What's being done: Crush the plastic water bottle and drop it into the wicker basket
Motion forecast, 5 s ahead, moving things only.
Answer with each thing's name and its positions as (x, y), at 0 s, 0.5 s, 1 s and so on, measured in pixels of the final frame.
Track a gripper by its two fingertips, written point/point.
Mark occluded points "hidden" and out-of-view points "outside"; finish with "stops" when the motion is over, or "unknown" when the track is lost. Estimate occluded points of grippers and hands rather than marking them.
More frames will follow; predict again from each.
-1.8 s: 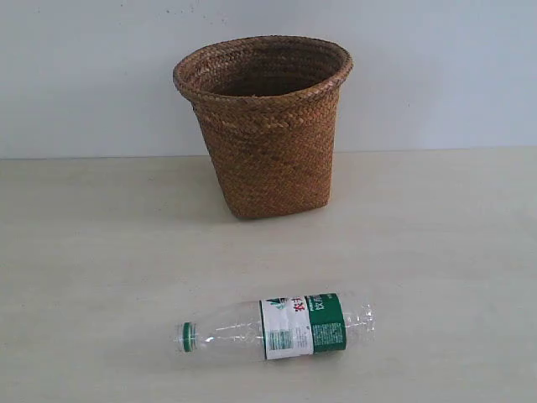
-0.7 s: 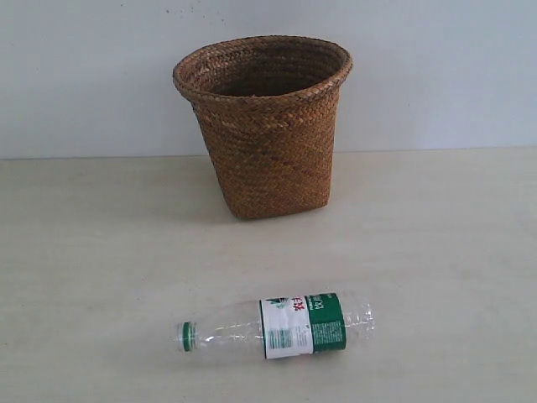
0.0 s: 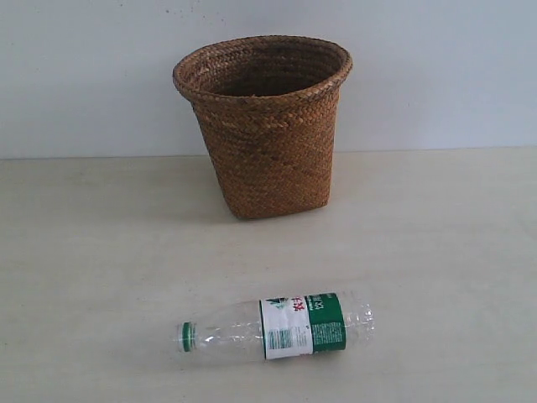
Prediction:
robot's left gripper: outside (93, 259)/(94, 262) (166, 299)/(155, 358) (198, 307)/(194, 362) (201, 320)/(200, 372) (203, 328)/(203, 355) stops
robot's right gripper: outside (463, 149)/(463, 148) (344, 219)/(344, 219) (324, 253)/(324, 253) (324, 255)/(324, 255) (320, 268)/(320, 268) (297, 309)/(297, 309) (274, 289)/(274, 289) (272, 312)/(272, 311) (276, 329)/(276, 329) (274, 337)/(274, 337)

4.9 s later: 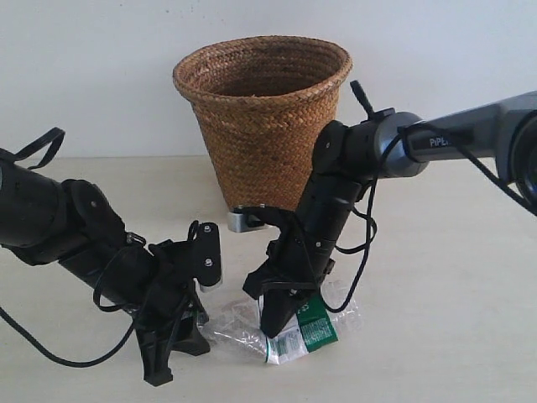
clear plastic water bottle with green label: (274, 327) (281, 321) (282, 322) (278, 330) (286, 320) (297, 306) (307, 156) (272, 74) (277, 120) hidden hidden
robot's left gripper: (205, 326)/(205, 354) (207, 330)/(206, 357) (207, 330)/(206, 358) (207, 331)/(207, 359) (207, 334)/(207, 361) (214, 316)/(213, 344) (235, 130)/(243, 156) (214, 18)/(267, 70) (223, 74)/(226, 78) (80, 143)/(82, 145) outside
robot's right gripper: (274, 339)/(274, 339) (286, 281)/(286, 281) (316, 303)/(316, 303) (317, 338)/(317, 338) (320, 287)/(320, 287) (398, 181)/(398, 181) (508, 143)/(508, 143) (470, 130)/(470, 130) (497, 139)/(497, 139) outside outside

